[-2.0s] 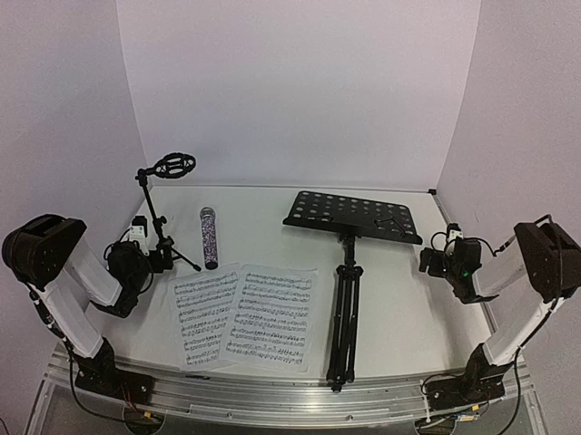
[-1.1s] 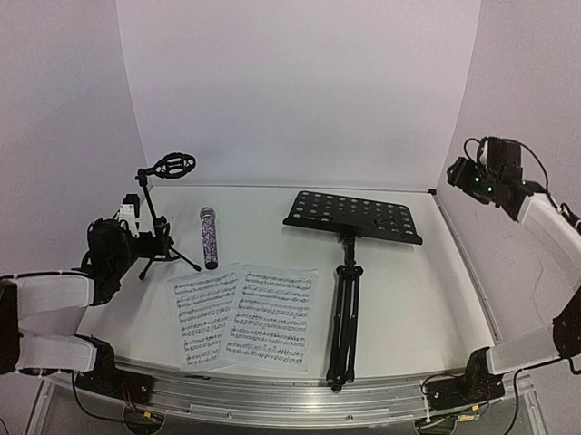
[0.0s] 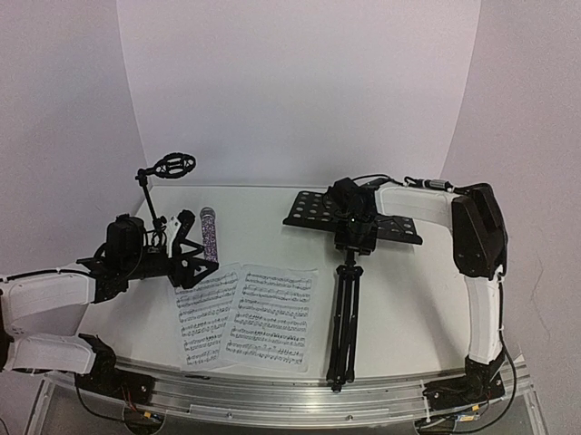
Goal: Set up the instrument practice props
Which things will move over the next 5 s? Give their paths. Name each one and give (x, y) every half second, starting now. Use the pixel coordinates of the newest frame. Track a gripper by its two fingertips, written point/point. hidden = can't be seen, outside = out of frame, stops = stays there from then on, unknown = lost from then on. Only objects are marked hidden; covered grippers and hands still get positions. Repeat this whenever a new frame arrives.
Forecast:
black perforated music stand: (350, 254) (350, 254) (348, 252) (351, 234) (343, 194) (337, 151) (339, 101) (342, 90) (339, 89) stops
robot's left gripper: (202, 248)/(217, 265) (202, 245)/(217, 262) (201, 243)/(216, 261) (215, 232)/(228, 246) (271, 234)/(281, 247) (313, 234)/(324, 245) (327, 211)/(331, 213) (326, 198)/(328, 201) (325, 199)/(327, 202) stops
robot's right gripper: (344, 251)/(359, 254) (343, 255)/(359, 259) (347, 253)/(352, 254) (354, 236)/(359, 237) (343, 202)/(349, 203) (337, 167)/(342, 168) (335, 125)/(342, 125) (335, 118)/(342, 118) (337, 124)/(343, 123) (329, 122)/(336, 122) (334, 123)/(341, 123)

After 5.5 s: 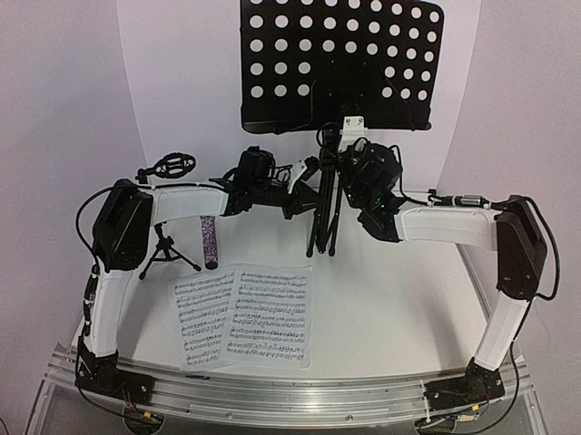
robot's right gripper: (324, 128)/(339, 127) (316, 138)/(342, 132) (315, 148)/(342, 138) (330, 155)/(357, 146) (336, 158)/(359, 150) (340, 180)/(358, 170) (342, 207)/(357, 198) (336, 208)/(351, 200) (330, 199)/(339, 194) (334, 201)/(336, 199) (344, 212)/(347, 211)

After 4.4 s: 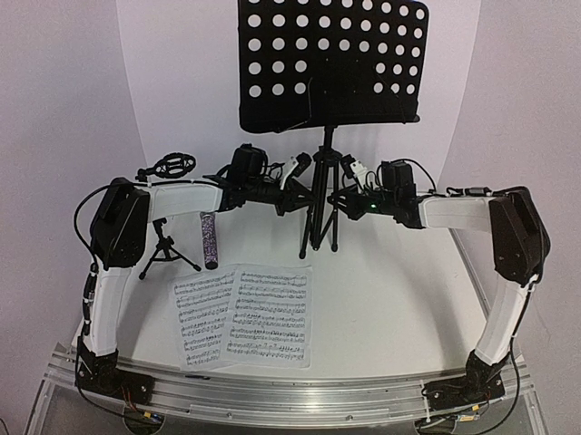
black perforated music stand: (330, 85) (337, 87) (343, 90) (346, 92) (346, 92) (346, 92) (341, 90) (337, 88) (335, 87) stops
robot's left gripper: (313, 198)/(314, 200) (312, 203)/(313, 206) (312, 211)/(312, 214) (310, 215)/(311, 217) (307, 218)/(307, 221) (305, 216)/(305, 219) (306, 213)/(306, 216) (300, 210)/(301, 213) stops
robot's right gripper: (332, 199)/(334, 197) (342, 209)/(345, 208) (352, 222)/(355, 220) (355, 227)/(358, 225) (356, 232)/(359, 230) (355, 230)/(357, 228) (352, 226)/(358, 222) (357, 233)/(373, 225) (351, 252)/(362, 244) (348, 256)/(350, 254) (356, 259)/(358, 257)

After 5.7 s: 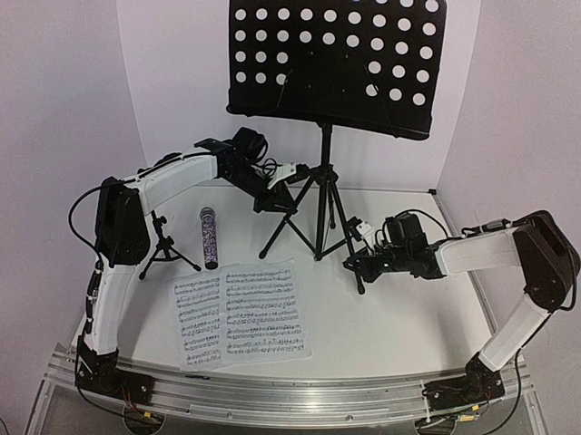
black perforated music stand: (332, 86) (330, 89) (328, 89) (326, 89) (322, 89) (317, 89) (313, 88) stops
sheet music page: (263, 313) (263, 313) (263, 313) (263, 313) (263, 313) (263, 313) (265, 318) (269, 328) stops
robot's left gripper: (292, 207)/(292, 210) (287, 213)/(287, 216) (284, 212)/(285, 215) (280, 212)/(280, 216) (279, 215)/(279, 219) (277, 214)/(278, 218) (278, 218)/(278, 221) stops
robot's right gripper: (348, 263)/(351, 262) (345, 266)/(348, 264) (346, 264)/(349, 263) (346, 265)/(350, 263) (348, 268)/(353, 266) (358, 271)/(371, 268) (356, 249)/(373, 245) (321, 219)/(340, 209) (318, 213)/(338, 198) (302, 207)/(315, 190) (313, 189)/(327, 169)

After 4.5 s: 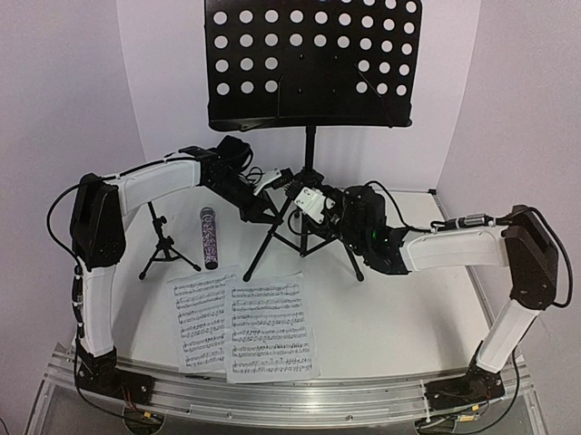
robot's right gripper: (303, 205)/(315, 188) (313, 186)/(326, 166) (308, 194)/(315, 173) (309, 185)/(313, 176) (308, 183)/(316, 177) (313, 175)/(317, 175) (308, 181)/(326, 183) (313, 208)/(325, 183) (312, 199)/(313, 182) (315, 189)/(316, 179) (314, 188)/(316, 181)

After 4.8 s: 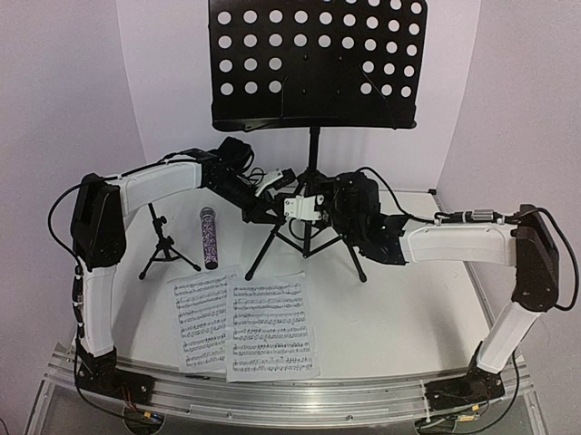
robot's right gripper: (315, 188)/(316, 180) (311, 189)/(317, 183) (309, 187)/(317, 186) (311, 186)/(318, 190) (315, 183)/(318, 190) (316, 180)/(315, 187) (326, 180)/(331, 210) (298, 205)/(326, 172) (309, 203)/(313, 176) (315, 196)/(318, 176) (319, 192)/(321, 175)

